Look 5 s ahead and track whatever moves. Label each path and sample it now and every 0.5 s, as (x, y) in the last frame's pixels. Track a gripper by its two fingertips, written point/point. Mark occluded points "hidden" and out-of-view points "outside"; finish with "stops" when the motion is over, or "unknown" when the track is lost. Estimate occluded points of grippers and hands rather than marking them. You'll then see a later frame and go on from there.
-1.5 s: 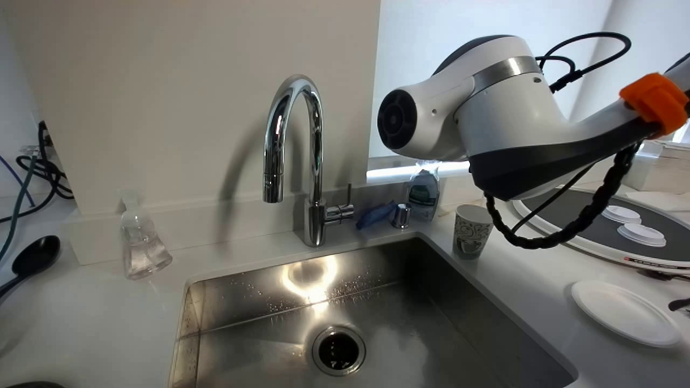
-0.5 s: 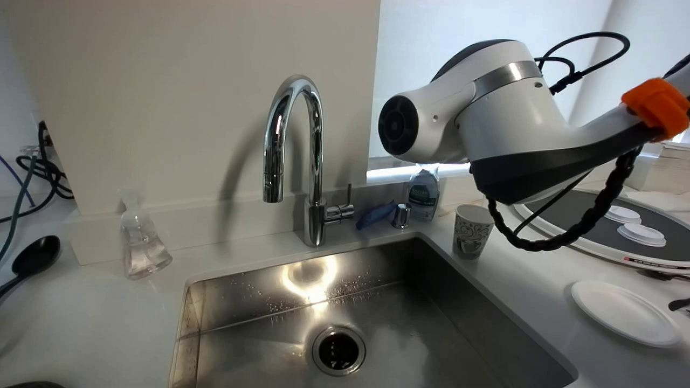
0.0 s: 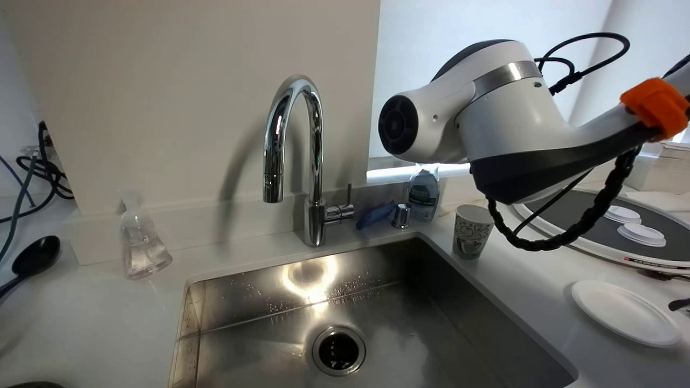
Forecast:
patterned paper cup: hidden hidden hidden (519, 160) (540, 171) (557, 181) (561, 188) (567, 201) (573, 214) (566, 222) (557, 226)
gripper: (501, 142)/(501, 144) (503, 143)/(502, 144) (506, 143)/(506, 145) (517, 142)/(516, 143) (541, 145)/(540, 146) (561, 155)/(560, 156) (573, 162)/(571, 163) (585, 179)/(583, 179) (598, 198)/(596, 198) (587, 206)/(585, 205) (577, 216)/(576, 216)

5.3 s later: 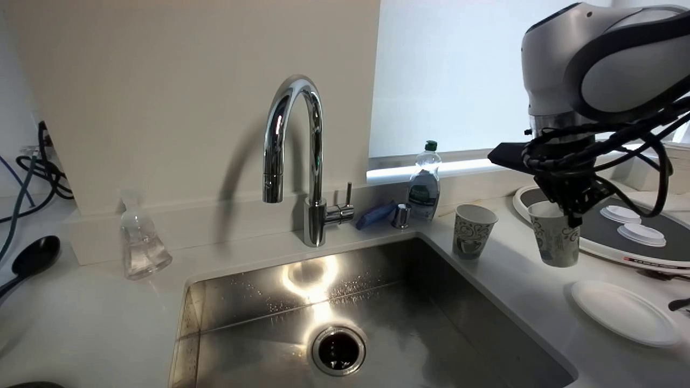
patterned paper cup: (555, 234) (552, 239) (546, 241) (545, 246) (540, 247) stops
gripper: (575, 224)/(574, 223) (571, 232)/(569, 231) (562, 236)/(561, 235) (561, 242)/(559, 241) (550, 247)/(549, 246) (547, 248)/(546, 247) (553, 253)/(543, 238) (559, 251)/(541, 220) (563, 242)/(544, 212) (573, 235)/(547, 205) (577, 223)/(534, 197)

